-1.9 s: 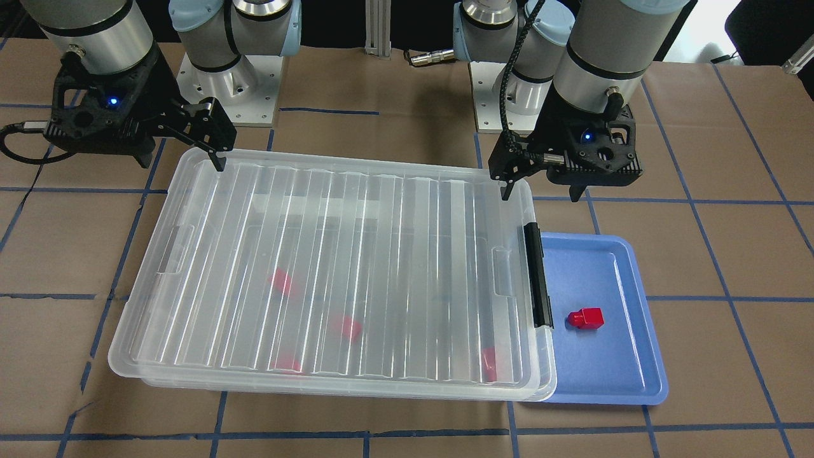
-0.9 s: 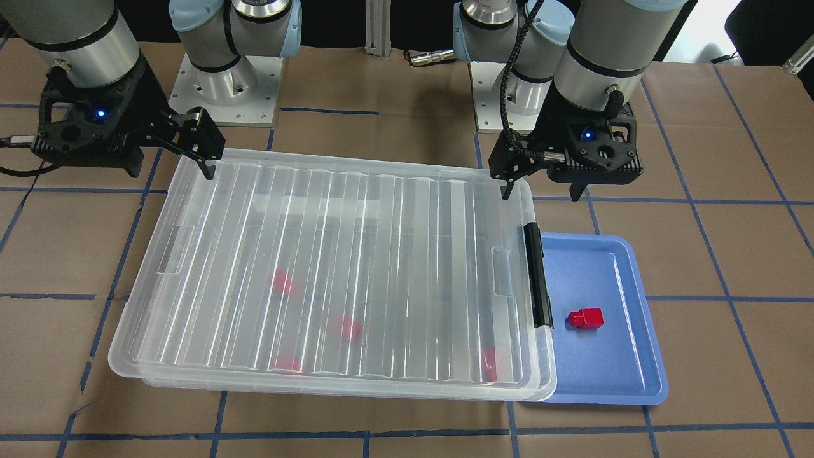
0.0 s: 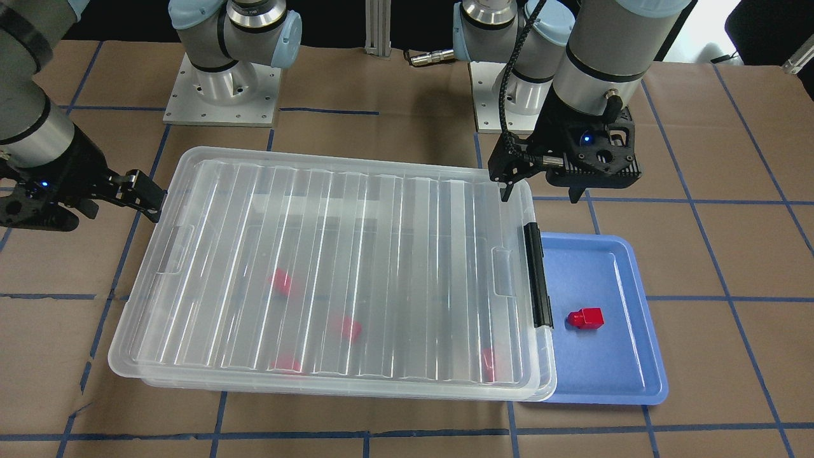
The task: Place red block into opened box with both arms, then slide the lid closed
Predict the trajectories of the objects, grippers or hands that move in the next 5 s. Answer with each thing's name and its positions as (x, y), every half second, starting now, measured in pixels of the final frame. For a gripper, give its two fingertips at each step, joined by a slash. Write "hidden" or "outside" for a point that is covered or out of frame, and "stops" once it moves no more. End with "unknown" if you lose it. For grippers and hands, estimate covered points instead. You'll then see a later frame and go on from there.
clear ribbed plastic lid: (338, 267) (338, 267) (337, 267) (306, 265) (273, 263) (241, 261) (225, 260) (211, 258) (200, 257) stops
robot's left gripper: (568, 198)/(506, 197) (568, 201)/(505, 199) (567, 203)/(505, 202) (567, 205)/(504, 203) (567, 204)/(504, 203) (567, 205)/(505, 202) (568, 211)/(505, 196) (574, 219)/(518, 188) (585, 230)/(546, 185) (598, 235)/(567, 186) (616, 247)/(590, 197)
robot's right gripper: (156, 216)/(98, 212) (170, 230)/(116, 227) (168, 229)/(113, 229) (140, 227)/(84, 228) (105, 225)/(47, 227) (71, 220)/(11, 222) (41, 215)/outside (25, 210)/outside (19, 193)/outside (63, 182)/outside (150, 167)/(84, 161)

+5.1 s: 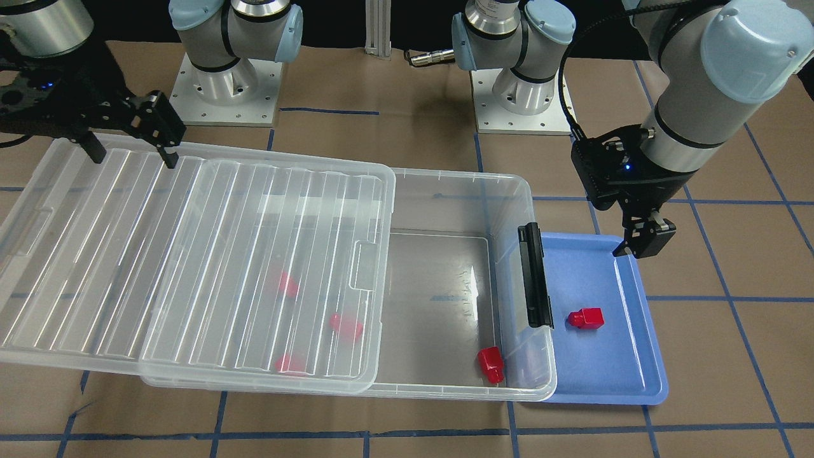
red block: (586, 318) (586, 318) (586, 318) (587, 312) (588, 291) (589, 270) (578, 255) (517, 265) (463, 276) (453, 291) (448, 300)
robot's left gripper: (618, 254)/(594, 203) (608, 300)/(593, 254) (604, 326)/(592, 282) (595, 335)/(585, 297) (592, 326)/(588, 310) (606, 304)/(601, 286) (591, 262)/(586, 244) (510, 264)/(506, 246) (468, 288)/(466, 270) (455, 306)/(453, 289) (456, 317)/(451, 282)
robot's right gripper: (175, 165)/(108, 159) (237, 162)/(171, 157) (236, 163)/(170, 157) (232, 165)/(167, 158) (229, 166)/(164, 160) (220, 169)/(156, 161) stops

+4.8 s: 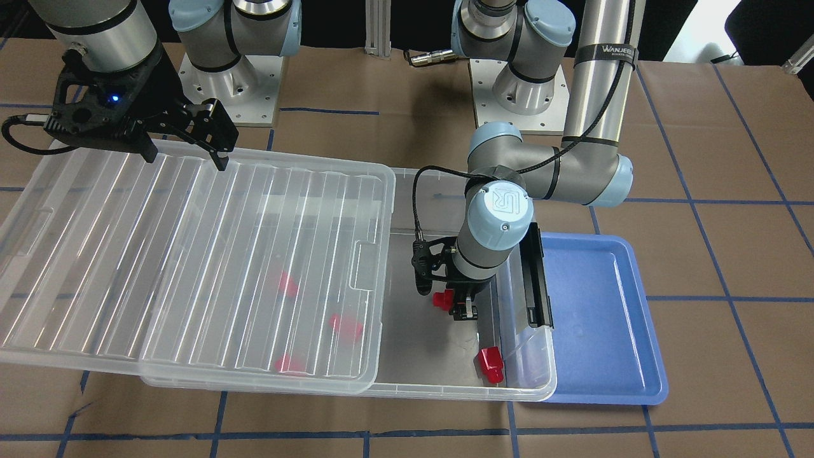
clear ribbed plastic lid: (200, 257) (200, 257) (200, 257) (200, 257) (200, 257) (200, 257) (200, 257) (207, 258) (220, 260) (236, 262) (254, 263)
robot's left gripper: (454, 311)/(451, 289) (461, 317)/(454, 272) (481, 274)/(470, 225) (503, 243)/(477, 193) (550, 228)/(497, 190) (591, 209)/(526, 190) (589, 198)/(523, 193) (579, 190)/(516, 187) (579, 191)/(516, 187) (581, 190)/(518, 186) (584, 183)/(520, 180)
robot's right gripper: (221, 165)/(156, 157) (213, 170)/(147, 163) (131, 184)/(63, 181) (36, 200)/outside outside outside outside (5, 227)/outside (31, 219)/outside (50, 222)/outside (65, 227)/(12, 226)

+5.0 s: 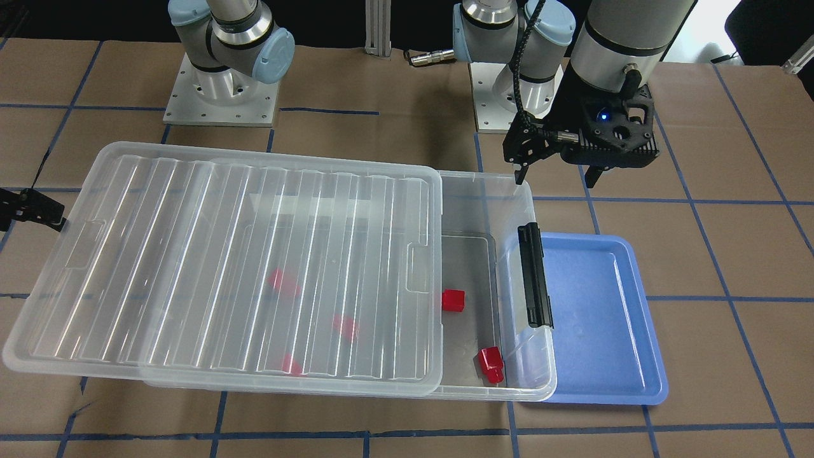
clear ribbed plastic lid: (252, 263) (270, 264) (287, 264) (305, 265) (321, 266) (332, 266) (337, 266) stops
robot's right gripper: (63, 227)/(10, 225) (79, 228)/(26, 227) (103, 223)/(51, 221) (119, 225)/(68, 223) (134, 227)/(83, 224) (150, 227)/(101, 225) (158, 228)/(109, 226) (148, 223)/(95, 222) (153, 195)/(90, 193) (216, 159)/(151, 153) (228, 157)/(162, 149)

